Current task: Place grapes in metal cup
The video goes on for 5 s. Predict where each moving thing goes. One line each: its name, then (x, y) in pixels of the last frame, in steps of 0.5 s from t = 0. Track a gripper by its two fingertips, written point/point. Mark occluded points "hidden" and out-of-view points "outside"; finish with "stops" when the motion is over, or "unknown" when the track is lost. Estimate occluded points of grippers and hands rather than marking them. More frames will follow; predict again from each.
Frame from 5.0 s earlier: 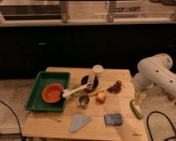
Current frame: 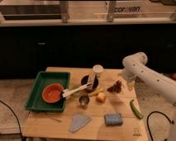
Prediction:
robot's right gripper: (129, 88)/(118, 75) (130, 89)/(118, 76) (128, 90)/(117, 78) (128, 92)/(116, 79) (128, 92)/(117, 80) (128, 93)/(117, 80) (127, 93)/(116, 81) (127, 94)/(116, 81) (127, 94)/(116, 82) stops

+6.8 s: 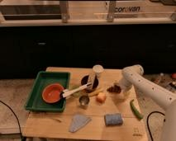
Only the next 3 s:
bunch of dark red grapes: (115, 89) (115, 89) (115, 90) (116, 90) (117, 90) (117, 90) (118, 89)
robot's right gripper: (125, 97)/(115, 84) (125, 97)/(114, 84) (122, 95)/(116, 87) (120, 91)/(119, 90) (120, 90)/(119, 90) (120, 88)/(120, 87) (121, 86)/(120, 85)

